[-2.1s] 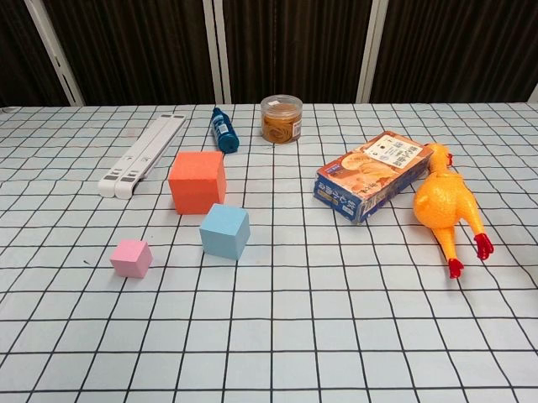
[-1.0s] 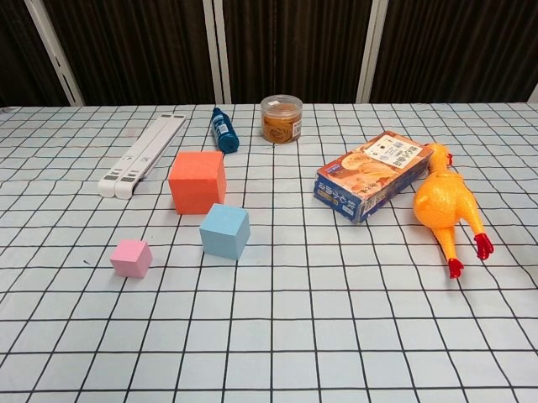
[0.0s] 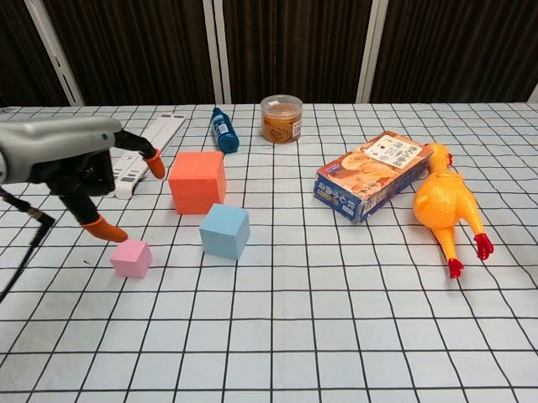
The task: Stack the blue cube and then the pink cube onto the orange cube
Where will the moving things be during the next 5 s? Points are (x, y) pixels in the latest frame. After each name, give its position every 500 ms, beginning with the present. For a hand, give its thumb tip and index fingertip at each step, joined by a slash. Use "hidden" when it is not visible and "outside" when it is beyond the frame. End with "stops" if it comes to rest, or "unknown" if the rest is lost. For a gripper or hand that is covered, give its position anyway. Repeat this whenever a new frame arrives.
blue cube: (225, 231) (225, 231) (225, 231) (225, 231) (225, 231) (225, 232) (223, 233) (214, 214) (189, 158) (172, 138) (174, 141)
robot hand with orange fingertips: (125, 238)/(161, 176) (174, 235)/(201, 177) (199, 241)/(222, 187) (214, 244)/(233, 201) (217, 244)/(234, 201) (215, 245)/(231, 210) (213, 243)/(228, 210) (204, 224)/(217, 191) (178, 167)/(189, 133) (164, 146)/(169, 114) (168, 149)/(171, 118)

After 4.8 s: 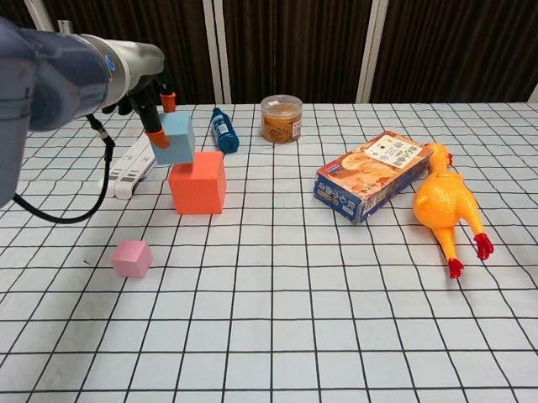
blue cube: (172, 139) (177, 145) (183, 148) (188, 148) stops
robot hand with orange fingertips: (166, 146)/(170, 115) (171, 154)/(175, 123) (179, 156)/(182, 126) (183, 156)/(186, 124) (182, 158)/(186, 125) (185, 143)/(191, 104) (95, 116)/(115, 72) (89, 201)/(113, 158) (109, 254)/(130, 215) (117, 270)/(139, 234) (122, 270)/(140, 240)

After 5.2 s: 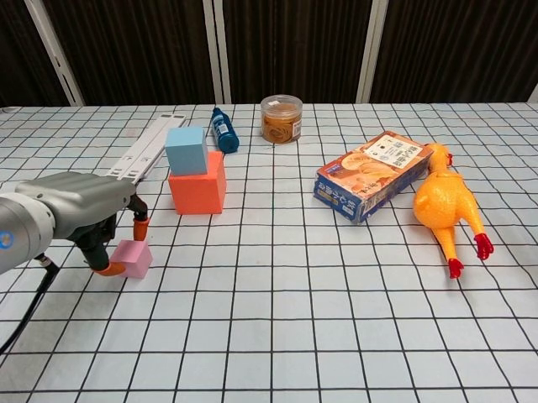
pink cube: (131, 259) (132, 254) (138, 212) (151, 118) (147, 96) (161, 108) (171, 117) (177, 123) stops
robot hand with orange fingertips: (124, 269)/(140, 242) (126, 262)/(140, 238) (132, 218)/(144, 195) (148, 120)/(153, 99) (146, 96)/(148, 77) (159, 110)/(161, 91) (169, 119)/(172, 100) (176, 125)/(179, 105) (175, 117)/(179, 97) (171, 90)/(178, 65) (37, 61)/(35, 28)

